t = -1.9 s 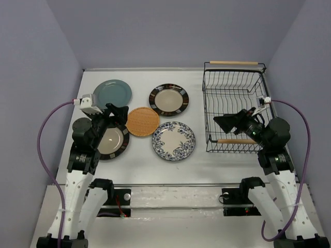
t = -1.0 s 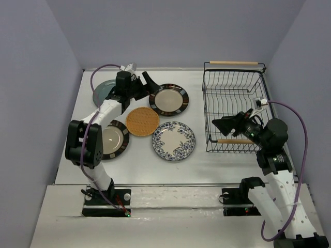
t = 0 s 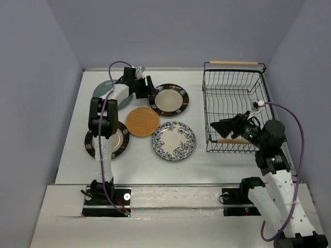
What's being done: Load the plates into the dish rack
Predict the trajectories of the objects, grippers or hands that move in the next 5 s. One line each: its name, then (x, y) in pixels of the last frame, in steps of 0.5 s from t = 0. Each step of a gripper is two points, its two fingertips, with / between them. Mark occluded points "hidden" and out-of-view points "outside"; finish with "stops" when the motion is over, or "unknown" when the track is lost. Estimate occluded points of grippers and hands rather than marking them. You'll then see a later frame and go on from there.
cream plate with dark striped rim: (169, 100) (171, 100) (173, 96) (170, 86) (167, 75) (173, 70) (181, 80) (183, 91) (233, 68) (261, 76) (256, 84)
robot's left gripper: (149, 96)/(158, 93) (155, 97)/(160, 95) (160, 96)/(160, 96) (156, 90)/(156, 90) (149, 72)/(149, 72) (151, 64)/(152, 64) (160, 73)/(160, 73) (156, 87)/(164, 86) (135, 115)/(148, 121) (136, 127)/(148, 138) (136, 128)/(149, 139)
robot's right gripper: (211, 123)/(218, 120) (210, 123)/(218, 121) (209, 122)/(217, 120) (205, 116)/(211, 116) (194, 103)/(203, 104) (190, 91)/(200, 91) (190, 91)/(199, 90) (195, 96)/(196, 96) (242, 76)/(243, 76) (273, 81)/(275, 81) (265, 87)/(267, 87)

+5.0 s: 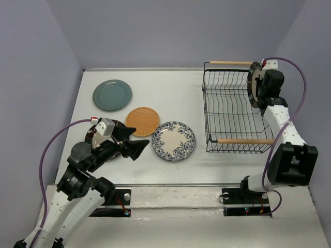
cream plate with dark striped rim: (255, 85) (255, 89) (255, 91) stops
blue floral plate: (174, 141) (174, 141) (174, 141) (174, 141) (174, 141) (174, 141) (174, 141) (174, 141) (178, 141) (173, 140) (171, 125)
robot's left gripper: (136, 128)/(149, 139) (137, 128)/(150, 139) (138, 128)/(151, 139) (138, 128)/(151, 138) (139, 128)/(152, 137) (147, 139)/(159, 142) (143, 150)/(155, 146) (152, 145)/(159, 142) (160, 141)/(160, 141) (153, 137)/(153, 137) (149, 123)/(149, 123)
robot's right gripper: (265, 88)/(266, 88) (264, 93)/(266, 93) (264, 93)/(266, 93) (261, 95)/(263, 95) (258, 86)/(271, 87) (257, 67)/(274, 74) (213, 83)/(229, 84) (203, 100)/(217, 99) (201, 102)/(215, 101) (189, 111)/(201, 106) (184, 118)/(196, 112)

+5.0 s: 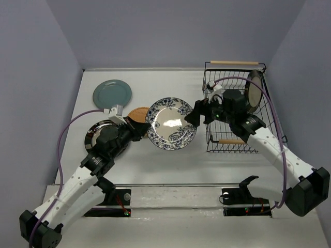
blue floral plate: (171, 123) (171, 125) (168, 123) (172, 124) (190, 100) (233, 75) (252, 83) (252, 82) (251, 81) (253, 75) (248, 82)
robot's left gripper: (149, 123)/(149, 123) (148, 122)/(148, 122) (145, 120)/(146, 120) (145, 120)/(148, 120) (127, 109)/(142, 112) (126, 121)/(142, 125) (127, 122)/(143, 128) stops
robot's right gripper: (184, 118)/(196, 112) (184, 118)/(187, 116) (181, 118)/(183, 116) (180, 121)/(180, 120) (200, 98)/(201, 98) (246, 74)/(248, 74) (259, 82)/(261, 82) (258, 81)/(260, 81) (258, 81)/(261, 81) (257, 77)/(259, 77) (252, 84)/(255, 84)

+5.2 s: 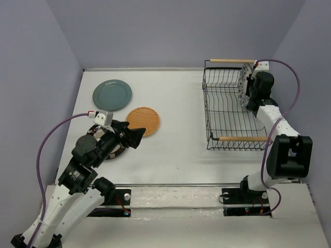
orange woven plate: (143, 122) (143, 122) (143, 122) (143, 122) (143, 122) (143, 122) (143, 122) (141, 120) (146, 114) (181, 88) (227, 66)
robot's left gripper: (129, 122)/(145, 128) (130, 122)/(146, 128) (131, 122)/(147, 127) (129, 121)/(146, 125) (111, 117)/(128, 116) (113, 117)/(130, 116) stops
robot's right gripper: (252, 85)/(255, 85) (249, 91)/(251, 91) (246, 85)/(256, 85) (242, 70)/(257, 72) (157, 93)/(160, 92) (151, 117)/(159, 116) (154, 123)/(161, 124) (153, 123)/(159, 124) (159, 118)/(159, 118) (177, 85)/(177, 85) (255, 71)/(255, 71)

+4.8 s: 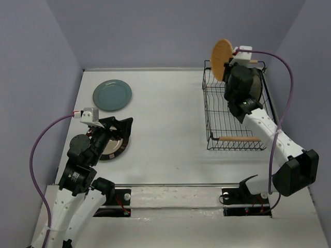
orange woven plate: (222, 60) (236, 75) (232, 84) (231, 86) (234, 87) (233, 90) (232, 89) (232, 92) (234, 96) stops
robot's left gripper: (115, 117)/(132, 117) (116, 117)/(133, 118) (116, 117)/(133, 118) (116, 117)/(133, 118) (116, 117)/(133, 118) (116, 117)/(133, 118) (116, 117)/(133, 118) (117, 117)/(133, 118) (116, 117)/(133, 117) (114, 116)/(131, 117) (96, 112)/(114, 110)
robot's right gripper: (231, 64)/(232, 64) (249, 76)/(249, 76) (242, 83)/(243, 83) (243, 85)/(243, 85) (244, 86)/(244, 86) (243, 88)/(243, 88) (241, 82)/(242, 82) (239, 79)/(244, 79) (238, 71)/(246, 72) (191, 77)/(194, 76) (130, 125)/(139, 123)

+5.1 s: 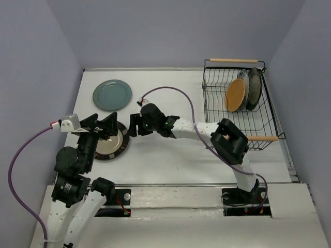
cream plate with dark striped rim: (107, 139) (107, 139) (104, 140) (115, 129) (148, 97) (224, 63) (225, 74) (225, 82) (223, 88) stops
robot's left gripper: (97, 113)/(115, 111) (100, 115)/(118, 114) (101, 115)/(119, 114) (100, 115)/(118, 114) (99, 116)/(117, 115) (102, 115)/(120, 114) (105, 114)/(123, 113) (105, 114)/(123, 113) stops
robot's right gripper: (128, 132)/(138, 130) (120, 139)/(127, 140) (119, 141)/(119, 141) (121, 137)/(121, 137) (163, 95)/(163, 95) (234, 67)/(235, 67) (238, 77)/(238, 77) (236, 81)/(236, 81) (233, 87)/(233, 87) (232, 88)/(232, 88) (229, 83)/(233, 84)

